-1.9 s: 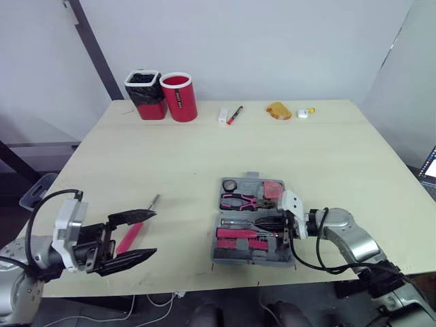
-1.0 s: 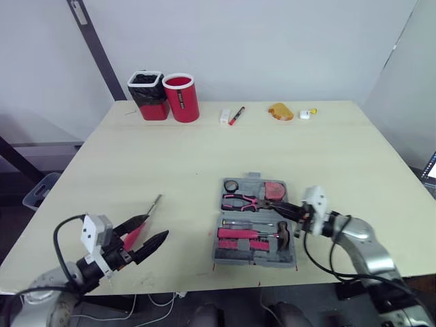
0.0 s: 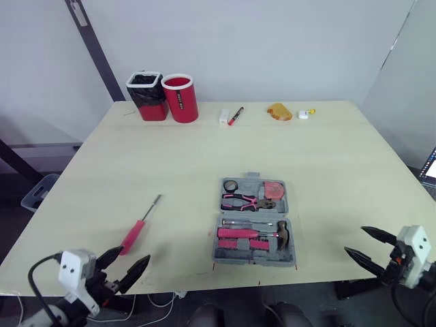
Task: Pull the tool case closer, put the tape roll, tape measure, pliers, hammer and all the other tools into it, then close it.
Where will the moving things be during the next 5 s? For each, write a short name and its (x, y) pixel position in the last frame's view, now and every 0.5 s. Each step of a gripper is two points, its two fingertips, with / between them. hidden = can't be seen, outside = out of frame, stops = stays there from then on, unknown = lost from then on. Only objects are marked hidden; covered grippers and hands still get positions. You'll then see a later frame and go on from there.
pink-handled screwdriver: (136, 230) (136, 230) (136, 230) (141, 225) (144, 224) (165, 220) (192, 221) (189, 231) stops
left gripper: (124, 247)/(150, 255) (152, 212)/(174, 225) (118, 222)/(145, 224) (130, 221)/(156, 222) (139, 219)/(154, 220) (168, 214)/(173, 217) (210, 211)/(212, 220) (223, 217)/(227, 228) (203, 199)/(216, 217) (188, 201)/(205, 217) (181, 213)/(196, 232)
right gripper: (360, 227)/(344, 247) (325, 202)/(315, 230) (289, 189)/(287, 230) (285, 187)/(283, 227) (285, 189)/(283, 228) (298, 195)/(295, 234) (325, 209)/(322, 248) (339, 218)/(335, 258) (322, 207)/(316, 244) (311, 204)/(305, 239) (302, 209)/(299, 249)

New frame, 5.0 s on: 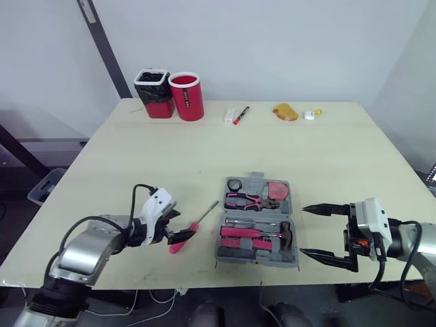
pink-handled screwdriver: (189, 231) (189, 231) (188, 229) (191, 228) (210, 229) (228, 236) (245, 249) (249, 252) stops
left gripper: (181, 213)/(196, 232) (186, 221)/(204, 235) (186, 223)/(198, 232) (191, 224)/(197, 230) (210, 223)/(214, 234) (227, 231)/(230, 243) (241, 245)/(243, 254) (247, 248)/(249, 257) (251, 248)/(253, 257) (252, 245)/(253, 255) (250, 241)/(250, 252)
right gripper: (302, 209)/(299, 249) (302, 211)/(299, 251) (302, 210)/(299, 250) (305, 210)/(301, 250) (316, 217)/(311, 256) (326, 221)/(321, 261) (335, 225)/(331, 265) (337, 228)/(333, 269) (337, 232)/(334, 273) stops

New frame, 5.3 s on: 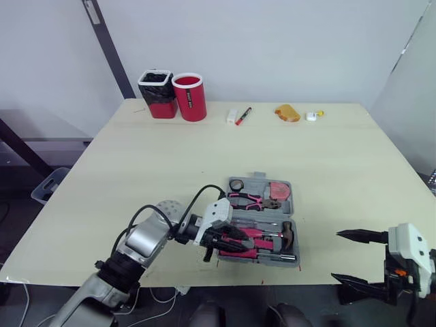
left gripper: (249, 238)/(248, 250) (251, 245)/(250, 253) (252, 251)/(251, 257) (244, 234)/(243, 238) (205, 207)/(211, 215) (164, 214)/(181, 229) (172, 213)/(183, 222) (199, 209)/(200, 212) (215, 209)/(216, 211) (223, 213)/(223, 215) (222, 218)/(221, 221)
right gripper: (336, 233)/(330, 274) (335, 232)/(328, 272) (333, 230)/(326, 270) (327, 218)/(315, 252) (331, 210)/(313, 234) (361, 229)/(341, 249) (356, 225)/(343, 237) (317, 213)/(318, 216) (303, 216)/(304, 219) (291, 218)/(292, 221) (287, 220)/(289, 223)

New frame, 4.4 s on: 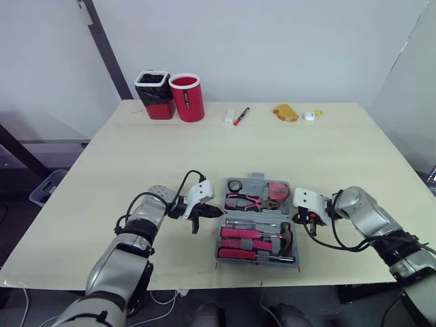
pink-handled screwdriver: (251, 255) (250, 261) (250, 266) (249, 271) (248, 274) stops
grey tool case: (256, 223) (255, 226) (254, 230) (253, 233) (253, 237) stops
pink-handled hammer: (256, 234) (256, 239) (256, 243) (255, 246) (255, 250) stops
pink and black pliers: (249, 202) (248, 206) (246, 210) (244, 213) (244, 216) stops
black tape roll: (234, 185) (230, 189) (226, 193) (224, 196) (223, 199) stops
pink tape measure: (277, 191) (274, 193) (271, 195) (269, 197) (269, 200) stops
clear tester screwdriver: (248, 223) (246, 227) (244, 232) (243, 235) (243, 238) stops
left gripper: (223, 212)/(223, 214) (222, 217)/(221, 219) (221, 222)/(219, 225) (220, 226)/(218, 229) (219, 229)/(217, 232) (217, 233)/(215, 236) (214, 236)/(214, 239) (219, 238)/(219, 241) (224, 240)/(224, 243) (229, 244)/(229, 248) (229, 249)/(228, 252)
right gripper: (292, 218)/(293, 221) (288, 220)/(289, 222) (284, 222)/(286, 224) (281, 224)/(283, 226) (281, 226)/(283, 228) (285, 229)/(287, 231) (292, 226)/(291, 231) (298, 214)/(292, 223) (304, 202)/(294, 215) (281, 207)/(278, 214) (271, 210)/(270, 213)

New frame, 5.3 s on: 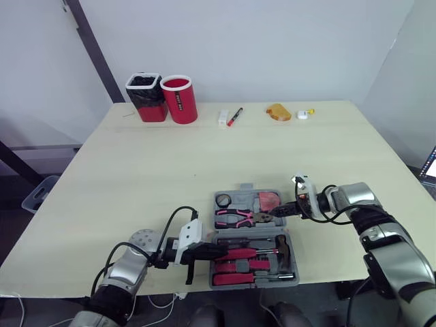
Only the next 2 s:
grey tool case: (253, 239) (251, 236) (250, 242) (254, 255) (255, 258)
black tape roll: (223, 200) (219, 195) (217, 209) hidden hidden
left gripper: (228, 249)/(228, 253) (227, 251)/(226, 254) (206, 260)/(206, 263) (183, 247)/(183, 250) (196, 220)/(204, 236)
right gripper: (270, 211)/(269, 214) (269, 204)/(268, 206) (273, 203)/(273, 206) (285, 222)/(280, 239) (307, 214)/(297, 241)

